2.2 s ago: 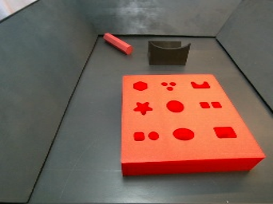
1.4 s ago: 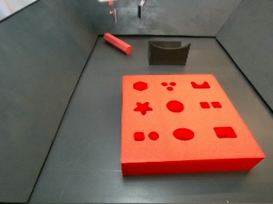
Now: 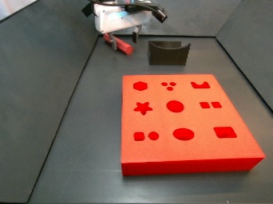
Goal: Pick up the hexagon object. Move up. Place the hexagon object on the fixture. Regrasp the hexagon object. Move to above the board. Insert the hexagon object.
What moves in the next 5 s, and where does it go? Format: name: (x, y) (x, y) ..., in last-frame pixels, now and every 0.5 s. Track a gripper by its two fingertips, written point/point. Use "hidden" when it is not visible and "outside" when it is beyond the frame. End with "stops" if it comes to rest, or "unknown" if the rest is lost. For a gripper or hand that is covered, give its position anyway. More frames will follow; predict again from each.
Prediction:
red hexagonal peg: (118, 44) (118, 44) (120, 44) (119, 43) (119, 37) (118, 31) (118, 25) (118, 15) (120, 5) (125, 0) hidden
gripper: (134, 44)/(117, 49) (133, 47)/(116, 53) (129, 48)/(121, 51) (129, 49)/(121, 51) (128, 46)/(121, 49) (128, 38)/(120, 40) (129, 29)/(121, 31) (129, 20)/(120, 22) (128, 7)/(119, 9) outside outside

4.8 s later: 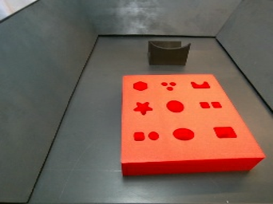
red hexagonal peg: hidden hidden (158, 2) (164, 7) (168, 10) (170, 18) (169, 31) (168, 41) stops
gripper: outside outside (167, 7)/(153, 8) (177, 9)/(162, 9) (183, 8)/(168, 8) (182, 11)/(168, 10) (179, 32)/(166, 32) (186, 43)/(158, 43) (191, 24)/(161, 25) (198, 2)/(165, 1) outside

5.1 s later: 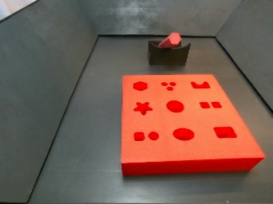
red hexagonal peg: (168, 43) (168, 43) (168, 43) (168, 43) (168, 43) (168, 43) (168, 43) (168, 43) (168, 43) (172, 29) (178, 6)
gripper: outside outside outside outside outside outside outside (191, 22)/(162, 23) (187, 42)/(160, 43) (183, 29)/(170, 31) outside

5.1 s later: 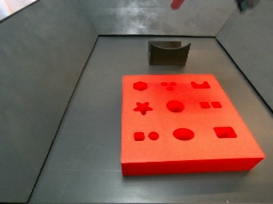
red hexagonal peg: (179, 1) hidden hidden hidden hidden (133, 6) (140, 14) (147, 23) (154, 32) (143, 46) (138, 52)
gripper: outside outside outside outside outside outside outside outside (167, 16)/(147, 13) (154, 37)/(136, 35) (148, 41)/(130, 38)

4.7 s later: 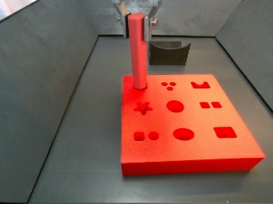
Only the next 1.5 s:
red hexagonal peg: (138, 51) (139, 53) (139, 61) (141, 69)
gripper: (149, 40)/(131, 38) (149, 42)/(131, 39) (149, 52)/(132, 49) (151, 62)/(135, 60)

